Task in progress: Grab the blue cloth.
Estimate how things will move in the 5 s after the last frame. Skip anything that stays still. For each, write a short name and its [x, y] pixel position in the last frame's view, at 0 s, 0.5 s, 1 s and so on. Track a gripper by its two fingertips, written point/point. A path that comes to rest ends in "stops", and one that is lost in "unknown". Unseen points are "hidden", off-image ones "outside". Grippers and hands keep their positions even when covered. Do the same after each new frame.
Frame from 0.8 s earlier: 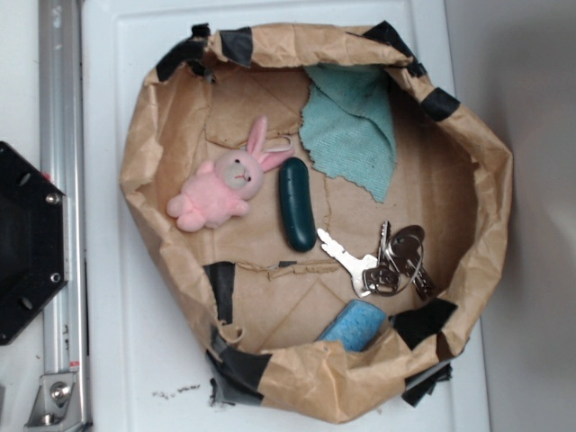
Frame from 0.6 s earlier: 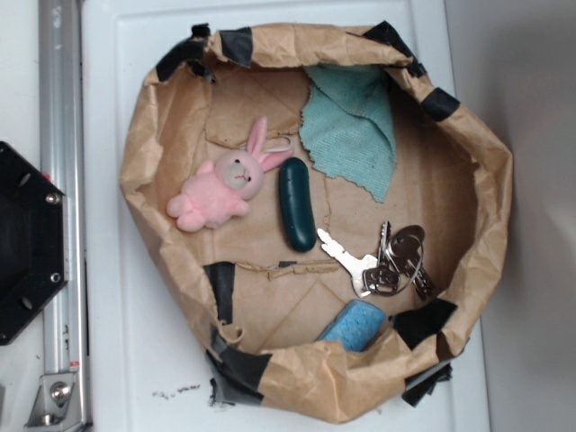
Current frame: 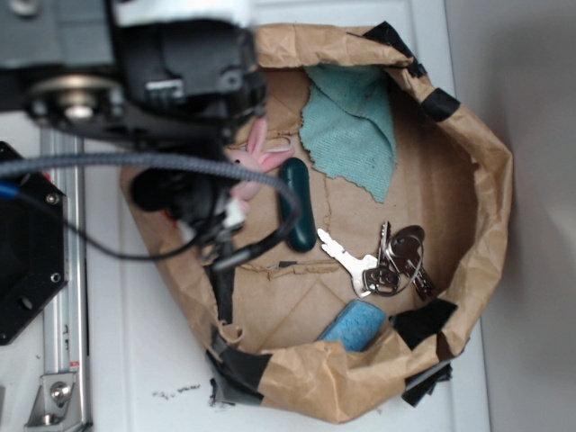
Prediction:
light blue cloth: [351, 125] [351, 125] [351, 125] [354, 124] [357, 124] [349, 124] [346, 129] [348, 135] [354, 141] [362, 147] [363, 143]
black robot gripper: [191, 112]/[225, 214] [232, 112]/[296, 203] [300, 89]/[347, 176] [347, 77]/[386, 162] [362, 77]/[398, 162] [337, 80]/[367, 160] [314, 86]/[345, 178] [310, 91]/[341, 188] [319, 97]/[348, 193] [333, 102]/[357, 192] [340, 111]/[357, 175]

